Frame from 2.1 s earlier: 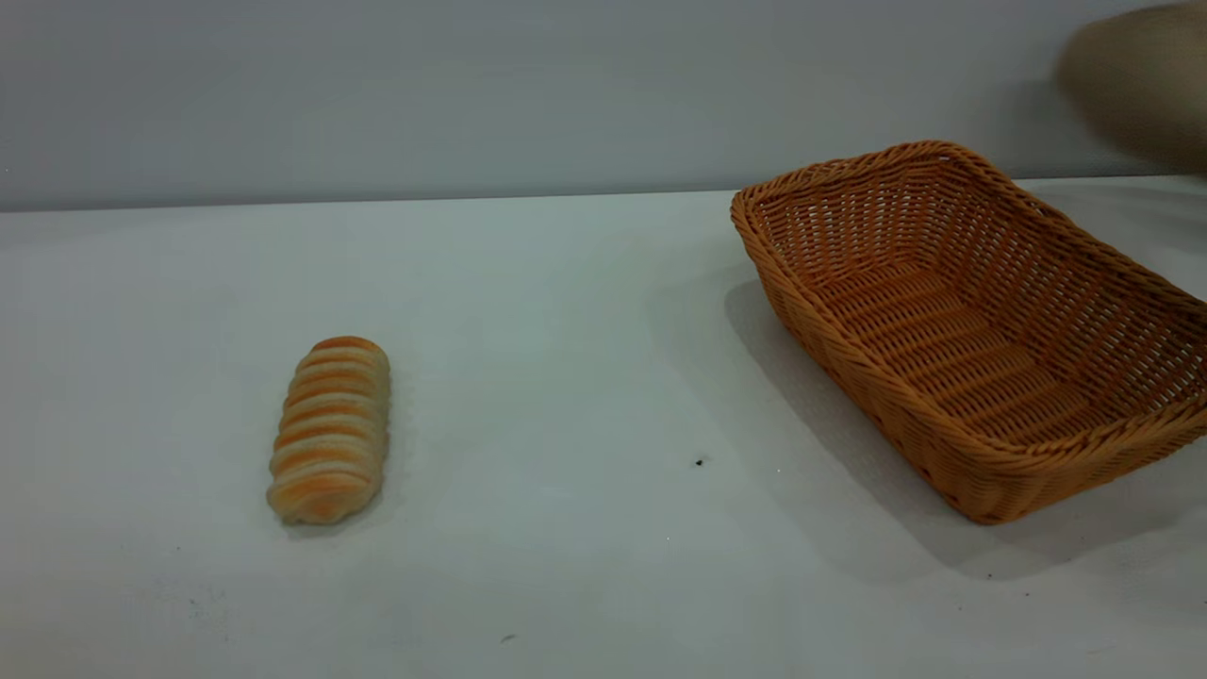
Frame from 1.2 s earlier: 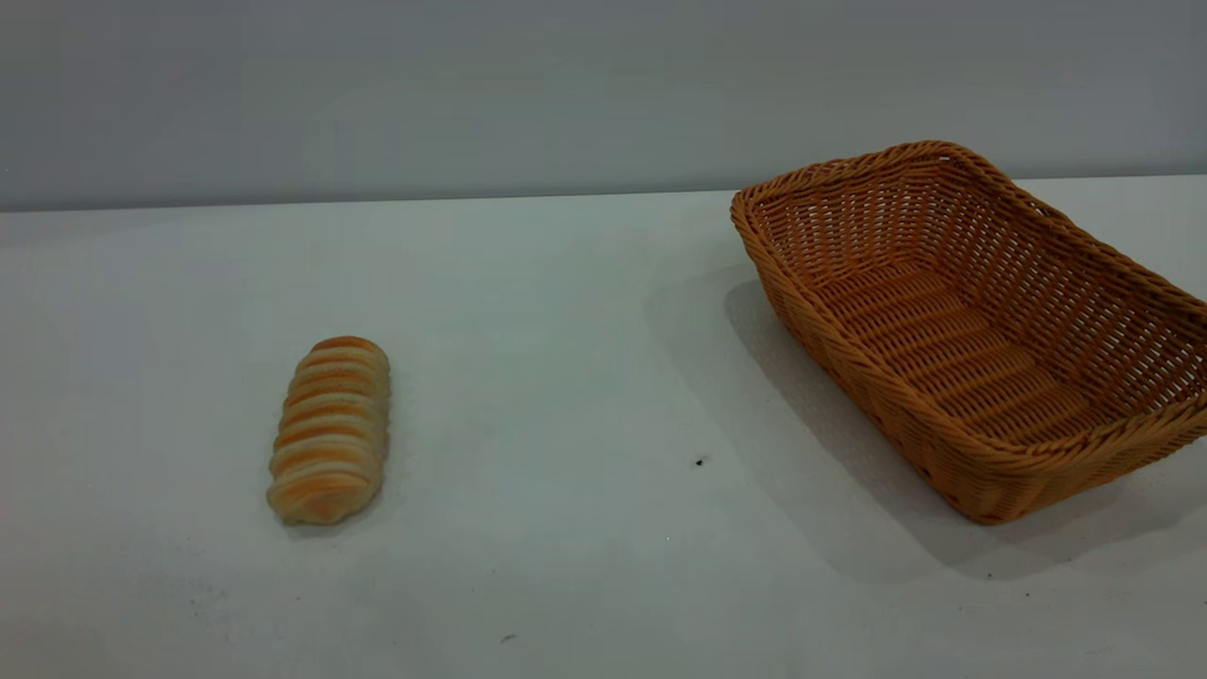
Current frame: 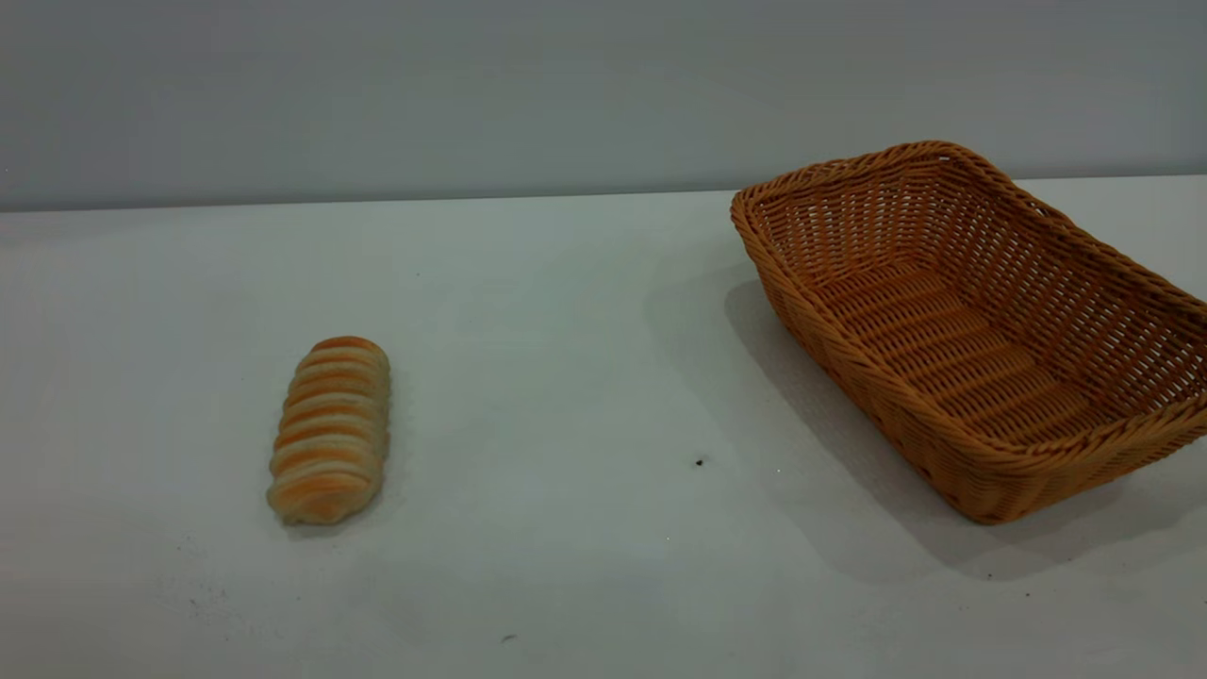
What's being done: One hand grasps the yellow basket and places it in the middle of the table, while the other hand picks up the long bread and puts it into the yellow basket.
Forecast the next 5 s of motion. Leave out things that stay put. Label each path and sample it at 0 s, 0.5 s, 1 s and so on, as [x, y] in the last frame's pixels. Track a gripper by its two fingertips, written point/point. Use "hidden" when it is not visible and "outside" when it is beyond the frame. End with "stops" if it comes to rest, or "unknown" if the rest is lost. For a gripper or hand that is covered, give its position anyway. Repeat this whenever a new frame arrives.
yellow wicker basket: [981, 330] [981, 330] [981, 330] [981, 330] [981, 330] [981, 330] [981, 330] [981, 330] [920, 320] [848, 331] [786, 355]
robot's right gripper: outside outside outside outside outside [1188, 366]/outside [1149, 398]/outside [1102, 413]/[1166, 480] [1089, 423]/[1107, 448] [1072, 398]/[1082, 409] [1115, 267]/[1126, 273]

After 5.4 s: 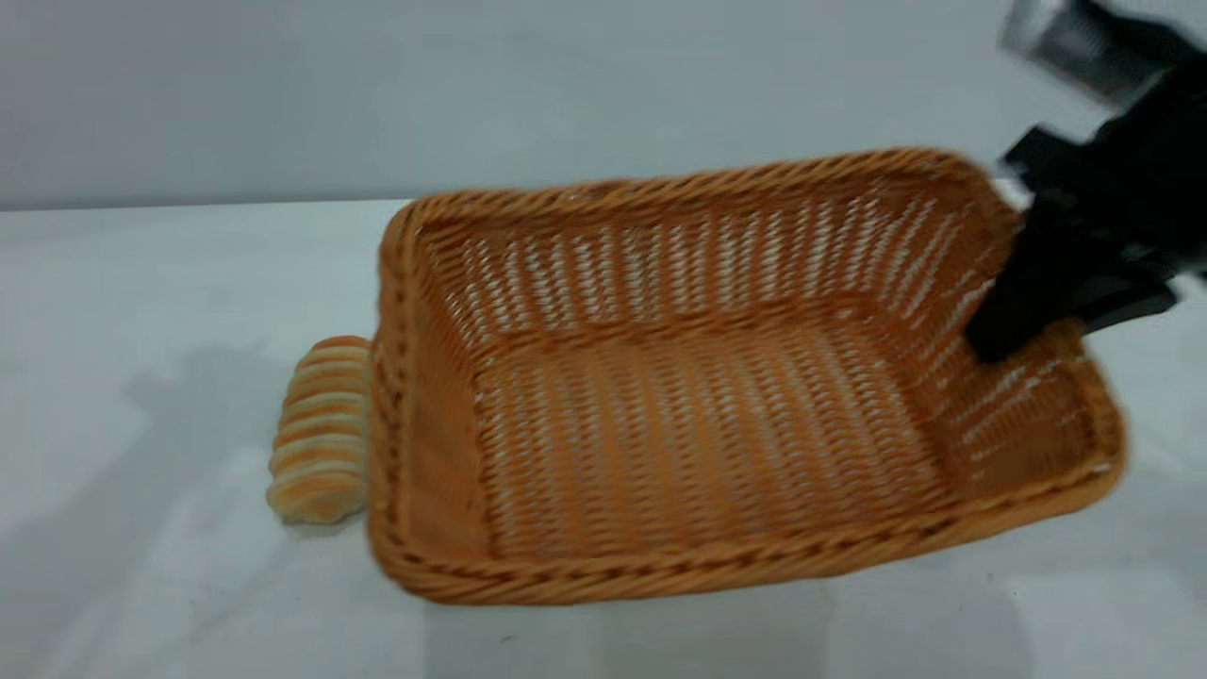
yellow wicker basket: [732, 375] [641, 404] [632, 439] stops
robot's right gripper: [974, 348]/[986, 353] [863, 398]/[874, 404] [860, 441]/[871, 447] [856, 434]/[871, 442] [832, 403]/[888, 433] [937, 321]/[992, 353] [1185, 8]/outside outside outside outside outside

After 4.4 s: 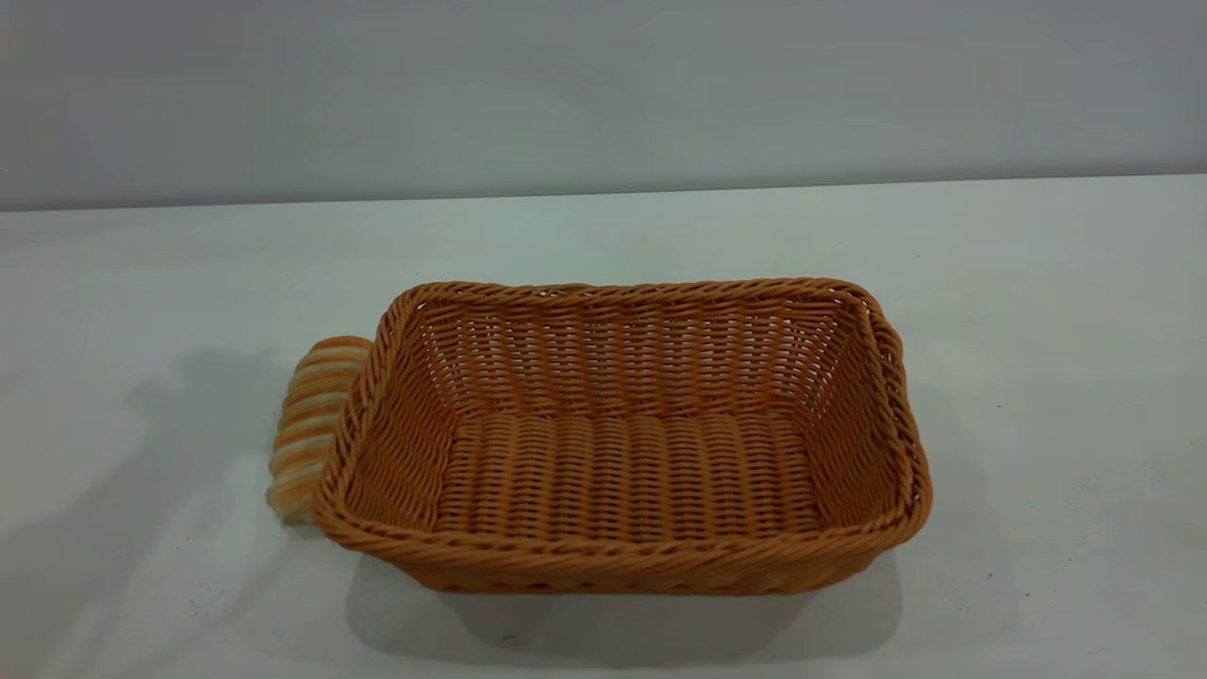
robot's left gripper: outside outside outside outside/[199, 0] [163, 138]/[212, 150] [204, 269]/[249, 280] [185, 365]/[232, 371] [251, 333]/[296, 332] [262, 377]/[306, 376] [293, 394]/[336, 394] [327, 398]/[338, 398]

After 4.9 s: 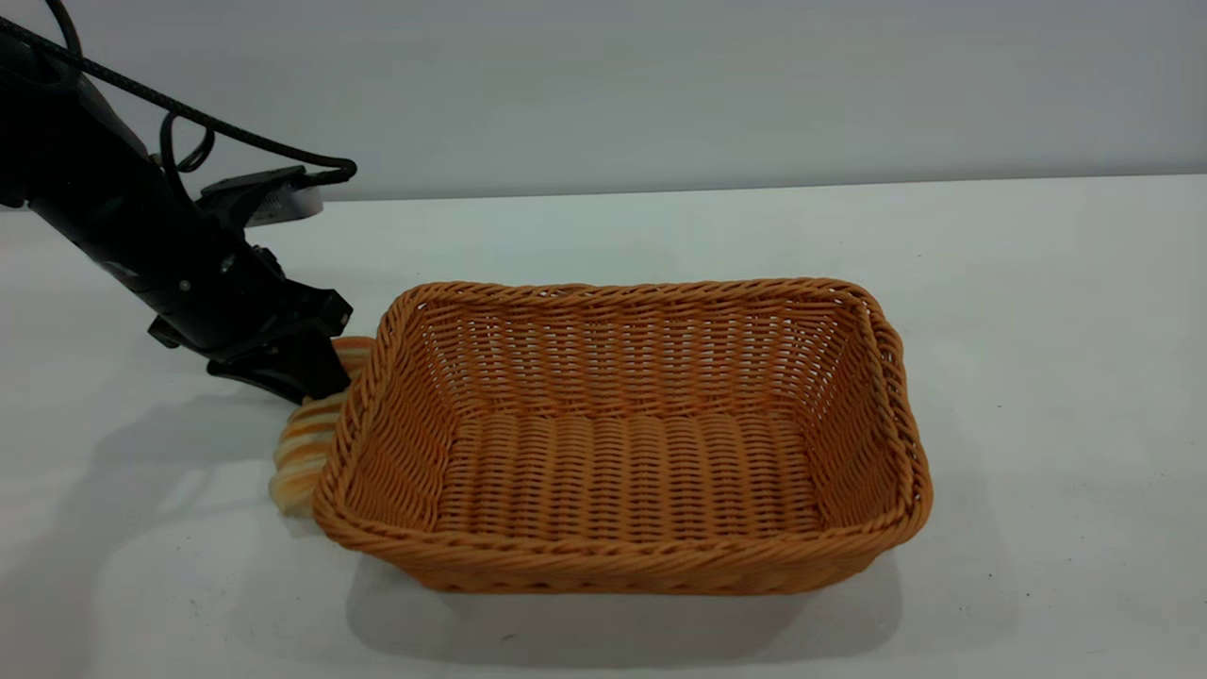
long striped bread: [334, 428] [333, 410] [302, 290] [375, 165] [475, 224] [521, 303] [569, 328] [619, 354] [652, 404] stops
robot's left gripper: [322, 398]/[342, 398] [324, 367]/[328, 367] [279, 232]/[283, 232] [361, 93]/[365, 93] [502, 144]/[504, 145] [525, 269]/[526, 270] [589, 252]/[591, 253] [618, 301]/[620, 302] [621, 262]/[646, 273] [621, 162]/[652, 171] outside

